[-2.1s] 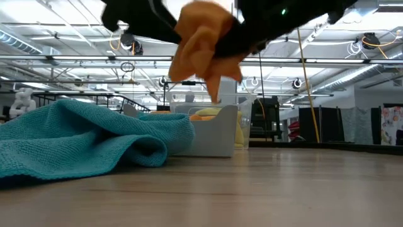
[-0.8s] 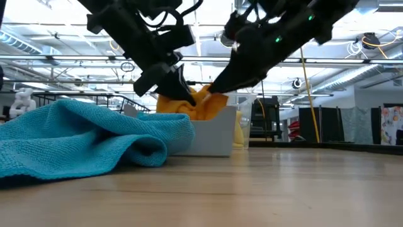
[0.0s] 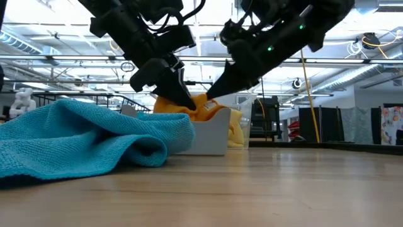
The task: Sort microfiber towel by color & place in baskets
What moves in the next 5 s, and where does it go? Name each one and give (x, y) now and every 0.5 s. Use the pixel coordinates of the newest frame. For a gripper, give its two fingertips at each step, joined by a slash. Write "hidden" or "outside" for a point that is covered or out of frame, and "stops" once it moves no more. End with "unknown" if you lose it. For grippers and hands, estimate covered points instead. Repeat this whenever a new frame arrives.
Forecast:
orange towel: (188, 112) (190, 96) (179, 104) (180, 106) (181, 109) (182, 113) (183, 116) (184, 115) (183, 110) (185, 109) (187, 112)
grey plastic bin: (176, 134) (178, 134) (183, 134) (183, 134) (183, 134) (183, 134) (183, 134) (184, 134) stops
robot's left gripper: (195, 107)/(195, 107) (197, 73)/(197, 73) (182, 89)/(182, 90) (190, 87)/(191, 90) (188, 71)/(187, 73) (179, 93)/(179, 94) (172, 126)/(172, 126) (177, 120)/(177, 120) (179, 89)/(179, 89) (174, 98)/(174, 98) (182, 85)/(182, 86)
robot's right gripper: (207, 96)/(207, 96) (206, 115)/(206, 115) (211, 90)/(211, 90) (193, 81)/(193, 81) (195, 113)/(195, 113) (196, 112)/(196, 112) (199, 93)/(199, 93) (193, 111)/(193, 111) (195, 110)/(195, 110) (194, 69)/(194, 69) (192, 112)/(192, 112)

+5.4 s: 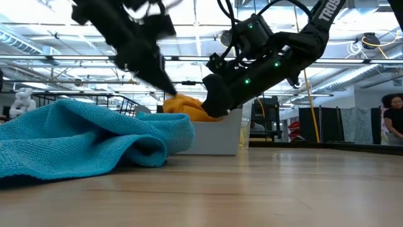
robot's left gripper: (177, 91)/(177, 92) (170, 126)/(169, 127) (178, 98)/(178, 98) (177, 97)/(177, 97) (177, 75)/(176, 75) (181, 101)/(181, 102) (175, 82)/(175, 83) (146, 90)/(146, 90) (128, 110)/(127, 111) (152, 106)/(152, 107) (162, 101)/(161, 101)
robot's right gripper: (192, 117)/(192, 117) (190, 114)/(190, 114) (195, 85)/(195, 85) (195, 112)/(195, 112) (201, 101)/(201, 101) (204, 81)/(204, 81) (195, 105)/(195, 105) (204, 79)/(204, 79) (258, 96)/(258, 96) (308, 112)/(308, 112) (378, 56)/(378, 56)

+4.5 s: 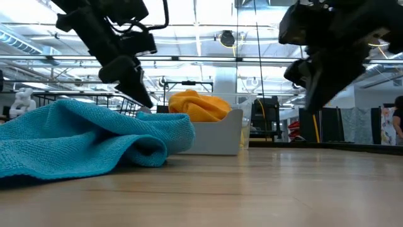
teal towel: hidden hidden hidden hidden hidden (399, 161) (327, 77) (271, 16) (250, 17) (236, 20) (229, 18)
robot's left gripper: (152, 106)/(152, 107) (162, 101)/(161, 101) (142, 104)/(142, 104) (145, 107)/(145, 107) (144, 103)/(143, 104) (160, 73)/(159, 73) (188, 43)/(188, 43) outside outside outside outside/(235, 2)
robot's right gripper: (308, 112)/(308, 112) (378, 56)/(378, 56) outside outside outside outside (330, 75)/(328, 76) (276, 1)/(276, 1) (259, 19)/(260, 20) (245, 11)/(246, 13) outside

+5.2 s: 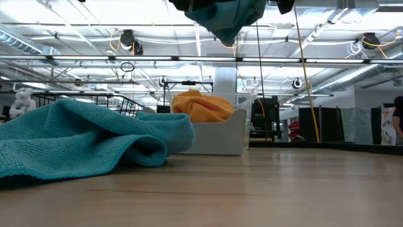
teal towel: (228, 14) (224, 6) (220, 5) (224, 10) (223, 10) (224, 11) (225, 11) (227, 11) (181, 25) (133, 78) (122, 99)
robot's left gripper: outside outside/(234, 2) outside outside outside outside/(231, 3) outside (222, 0)/(222, 1) (175, 23)/(175, 24) (131, 75)/(132, 75) (119, 97)/(121, 98)
robot's right gripper: outside outside outside outside outside outside outside (263, 6)/(262, 20) (294, 21)/(292, 36) (302, 8)/(299, 21) (300, 8)/(298, 21)

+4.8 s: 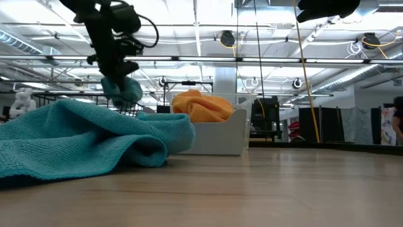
teal towel: (122, 92) (121, 110) hidden hidden hidden hidden hidden hidden (108, 134) stops
teal towel: (88, 141) (88, 141) (88, 141) (88, 141) (90, 140) (103, 133) (116, 126) (138, 110) (197, 63) (218, 52) (230, 42)
robot's left gripper: (120, 89)/(120, 89) (118, 102)/(122, 105) (119, 91)/(126, 95) (141, 67)/(142, 62) (131, 63)/(116, 54) (135, 117)/(110, 119) (121, 154)/(97, 164) (168, 87)/(166, 88) (202, 45)/(203, 45) (218, 35)/(219, 35) (233, 9)/(234, 8)
robot's right gripper: (300, 8)/(298, 21) (300, 8)/(298, 21) (299, 8)/(298, 20) (299, 9)/(298, 20) (299, 8)/(298, 20) (299, 8)/(298, 20) (297, 1)/(295, 14) outside (233, 5)/(232, 2) (230, 20)/(236, 10) (227, 35)/(233, 29)

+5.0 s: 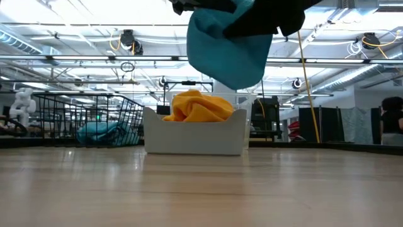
teal towel: (230, 42) (232, 40) (233, 44) (231, 40) (231, 36) (234, 37) (205, 37) (145, 52) (119, 83) (113, 97) (105, 97)
robot's left gripper: (233, 9)/(234, 8) (221, 15)/(224, 12) outside outside (221, 9)/(226, 12) (222, 15)/(222, 16) (199, 24)/(200, 25) (134, 44)/(135, 45) (108, 78)/(109, 79) (107, 83)/(110, 86) (101, 84)/(104, 88)
robot's right gripper: (227, 35)/(233, 29) (231, 35)/(231, 35) (227, 37)/(227, 37) (226, 32)/(226, 33) (225, 17)/(224, 18) (238, 31)/(235, 34) (281, 50)/(274, 53) (301, 33)/(293, 37) (296, 24)/(291, 26) (288, 20)/(285, 21) (288, 20)/(285, 21)

